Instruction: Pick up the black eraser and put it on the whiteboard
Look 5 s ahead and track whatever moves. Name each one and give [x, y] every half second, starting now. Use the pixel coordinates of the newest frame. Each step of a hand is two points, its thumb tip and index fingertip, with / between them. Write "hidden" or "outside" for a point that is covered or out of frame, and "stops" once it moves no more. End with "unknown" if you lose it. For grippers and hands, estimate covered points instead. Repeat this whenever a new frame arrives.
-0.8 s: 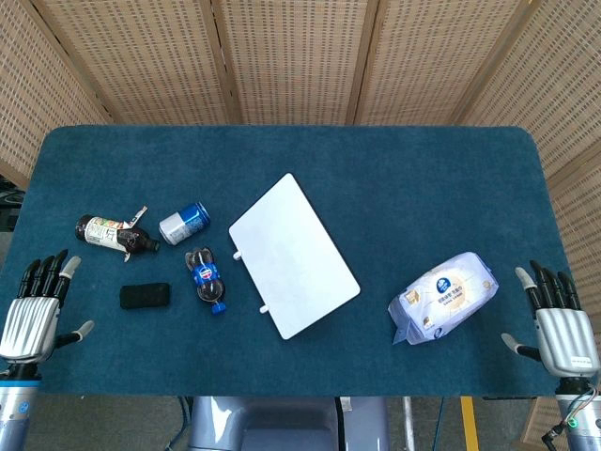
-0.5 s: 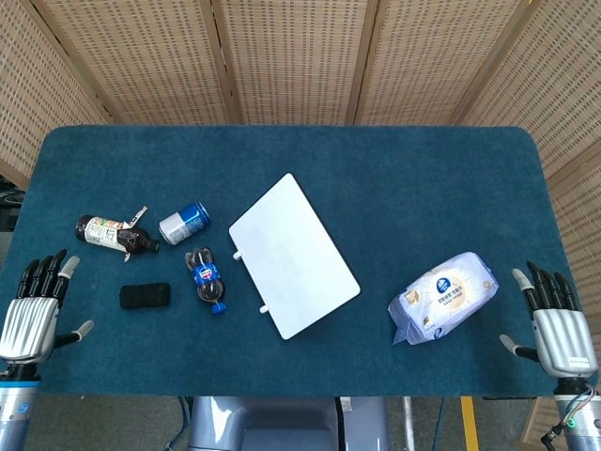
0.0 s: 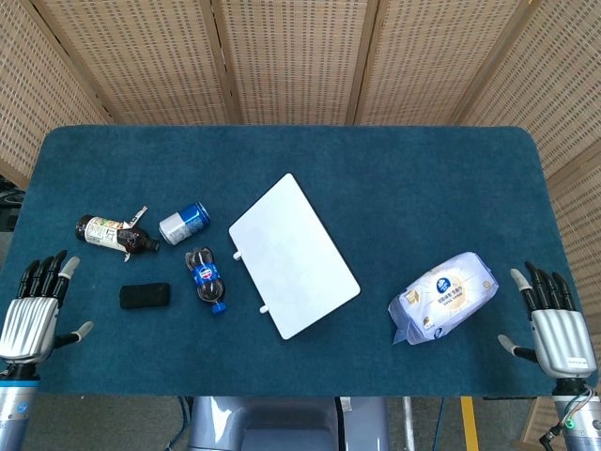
black eraser: [145, 295] [145, 295] [145, 295] [145, 295] [145, 295] [145, 295] [145, 295] [145, 293] [152, 283] [181, 255] [227, 236]
left robot hand: [90, 324]/[76, 258] [96, 326]/[83, 261] [111, 317]/[105, 266] [128, 318]/[127, 274] [137, 318]/[139, 277] [141, 317]/[143, 277] [145, 313]/[147, 278] [148, 308]/[152, 279] [154, 298]/[158, 270] [181, 270]/[187, 241] [222, 251]/[232, 222]
right robot hand: [500, 336]/[513, 271] [500, 336]/[515, 271] [499, 338]/[513, 272] [498, 339]/[511, 272] [498, 339]/[511, 272] [498, 339]/[512, 272] [499, 338]/[514, 271] [500, 337]/[515, 271] [501, 337]/[516, 271] [502, 337]/[520, 269] [510, 334]/[531, 266]

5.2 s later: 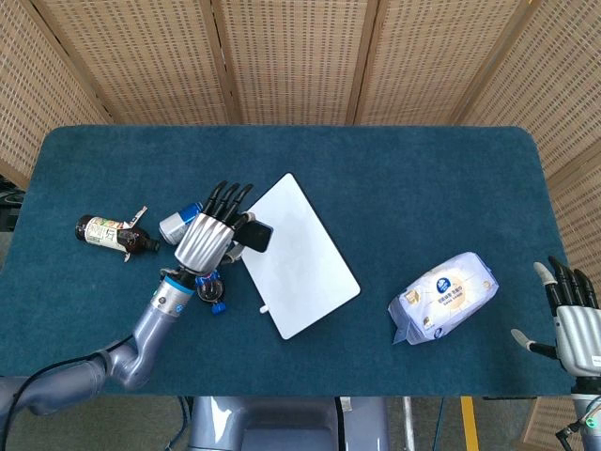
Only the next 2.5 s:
black eraser: [247, 231] [287, 246] [296, 250] stops
left robot hand: [240, 246]/[253, 217] [278, 259]/[295, 231] [285, 262]/[304, 236] [288, 266]/[310, 237] [285, 265]/[315, 226] [281, 265]/[311, 222]
right robot hand: [514, 332]/[536, 264] [519, 328]/[547, 261] [521, 328]/[549, 261] [522, 327]/[551, 260] stops

